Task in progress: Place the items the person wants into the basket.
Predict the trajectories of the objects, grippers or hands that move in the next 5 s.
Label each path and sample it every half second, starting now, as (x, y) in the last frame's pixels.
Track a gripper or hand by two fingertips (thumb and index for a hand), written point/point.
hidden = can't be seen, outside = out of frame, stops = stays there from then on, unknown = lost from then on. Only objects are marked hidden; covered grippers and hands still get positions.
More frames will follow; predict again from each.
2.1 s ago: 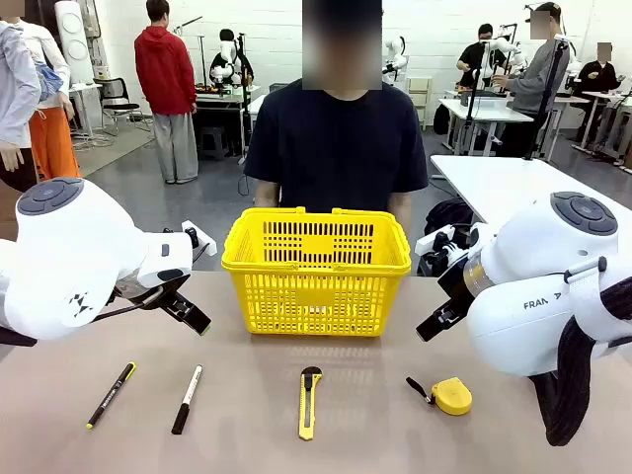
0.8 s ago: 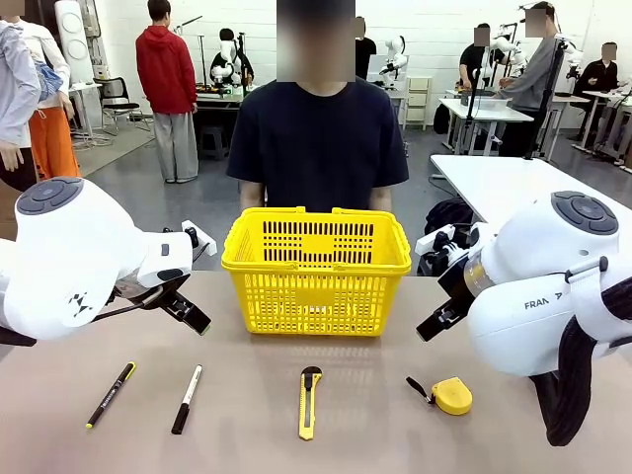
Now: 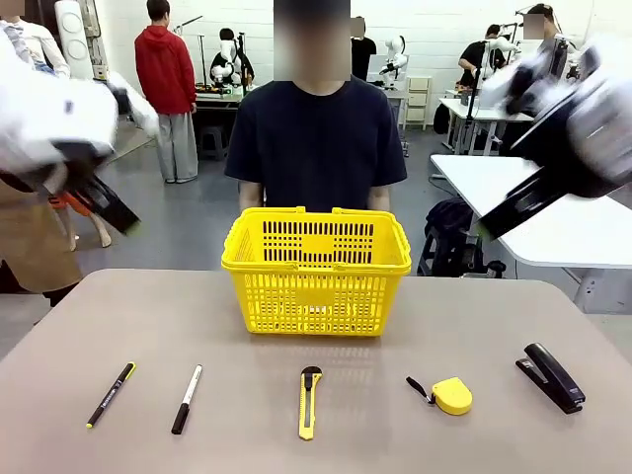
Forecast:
robot's left gripper: (131, 226)/(92, 190) (104, 152)/(60, 115) (105, 154)/(65, 119) (2, 155)/(10, 145) outside outside outside stops
robot's right gripper: (532, 192)/(484, 226) (573, 139)/(517, 177) (586, 127)/(529, 163) outside outside outside outside outside stops

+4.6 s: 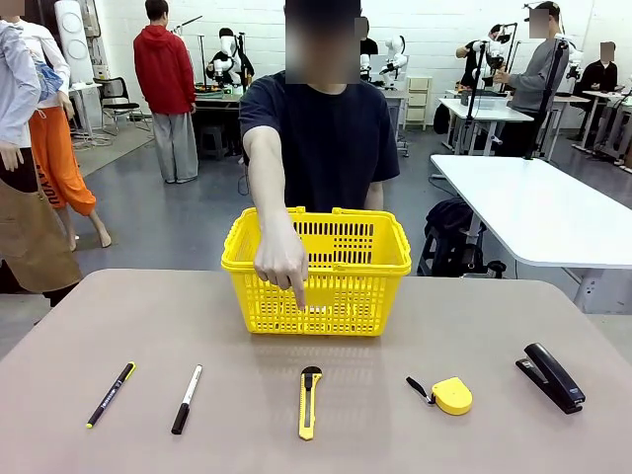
hand on the left: (303, 278)/(302, 309) (306, 276)/(304, 307) (307, 274)/(305, 306) (303, 271)/(302, 303) (302, 267)/(301, 297) (307, 262)/(306, 291) (308, 261)/(307, 289) (308, 261)/(307, 287) outside outside (199, 178)/(188, 194)
robot's left gripper: outside outside (21, 83)/(21, 57) (251, 228)/(225, 198) (310, 258)/(260, 241) (318, 279)/(264, 260) (319, 281)/(266, 263) (326, 344)/(267, 330) (342, 393)/(283, 393) (324, 411)/(268, 410) (328, 398)/(276, 397)

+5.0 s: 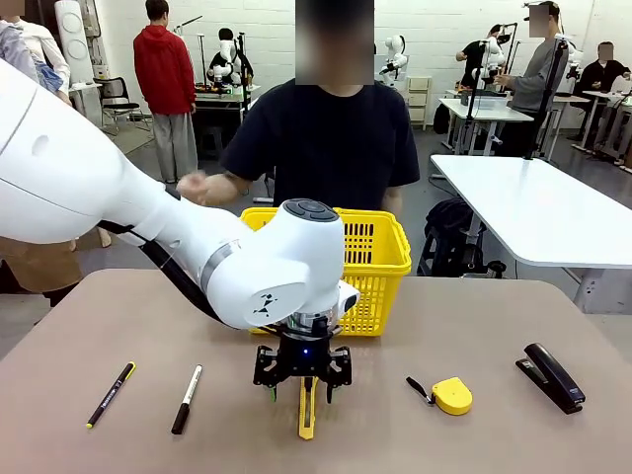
yellow utility knife: (309, 403) (309, 403) (309, 403) (311, 402) (315, 398) (297, 343) (261, 256) (246, 229) (266, 220) (286, 211) (304, 234)
robot's left gripper: (328, 398)/(276, 397) (333, 404)/(282, 400) (324, 416)/(289, 412) (322, 411)/(305, 409) (321, 409)/(307, 408) (319, 348)/(304, 347) (243, 244)/(225, 242) (243, 237)/(225, 235) (251, 218)/(240, 213) (280, 210)/(275, 204) (302, 243)/(295, 238)

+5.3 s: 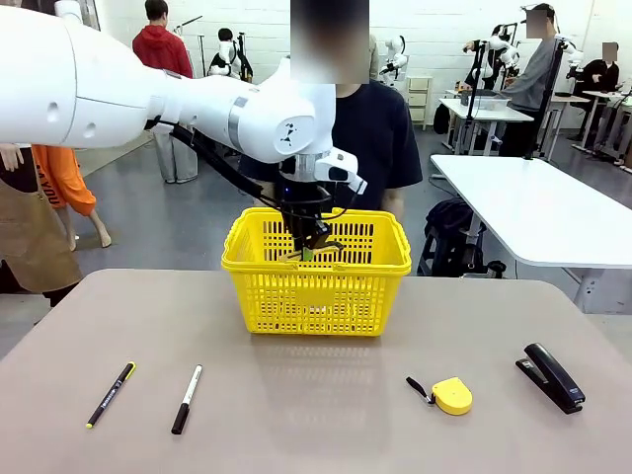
yellow utility knife: (311, 252) (312, 256) (310, 289) (309, 309) stops
robot's left gripper: (307, 258)/(300, 252) (315, 266)/(293, 245) (312, 267)/(293, 249) (314, 263)/(290, 241) (222, 193)/(195, 177) (41, 260)/(20, 239) (49, 258)/(22, 235) (42, 256)/(19, 233) outside outside outside

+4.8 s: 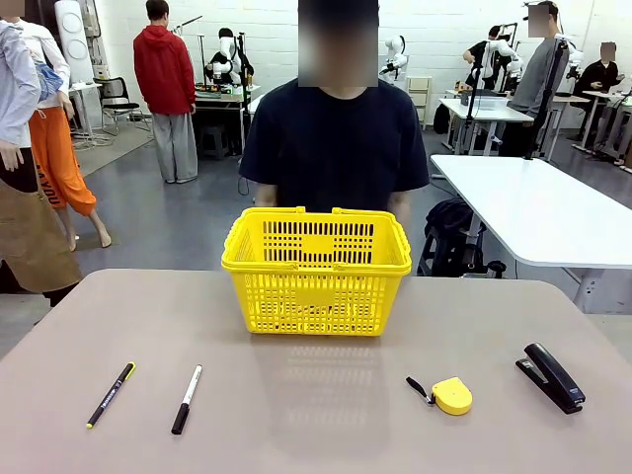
hand on the left: outside outside outside outside (247, 177)/(245, 191) (185, 240)/(174, 263) (142, 285)/(126, 315) (139, 289)/(123, 323) (139, 286)/(124, 320) (141, 278)/(127, 310) (143, 276)/(129, 307)
robot's left gripper: outside outside outside outside outside outside outside outside (29, 162)/(7, 138) (111, 234)/(66, 220) (96, 282)/(48, 267)

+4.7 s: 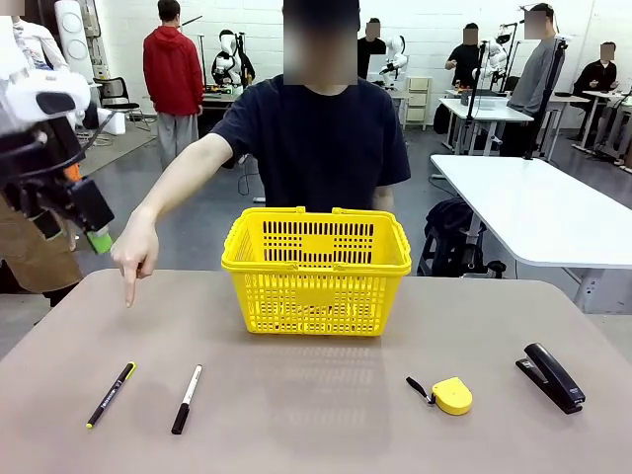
hand on the left: (142, 276)/(128, 306) (143, 277)/(130, 307) (144, 278)/(131, 309) (144, 278)/(130, 309) (188, 257)/(178, 271) (225, 244)/(221, 253) outside outside outside outside outside
robot's left gripper: (101, 251)/(55, 238) (97, 287)/(50, 272) (97, 286)/(51, 272) (97, 329)/(45, 321) (122, 341)/(68, 338) (130, 369)/(79, 366) (130, 374)/(80, 371) (133, 378)/(84, 374) (142, 385)/(96, 378) (126, 391)/(118, 390) (125, 386)/(118, 385)

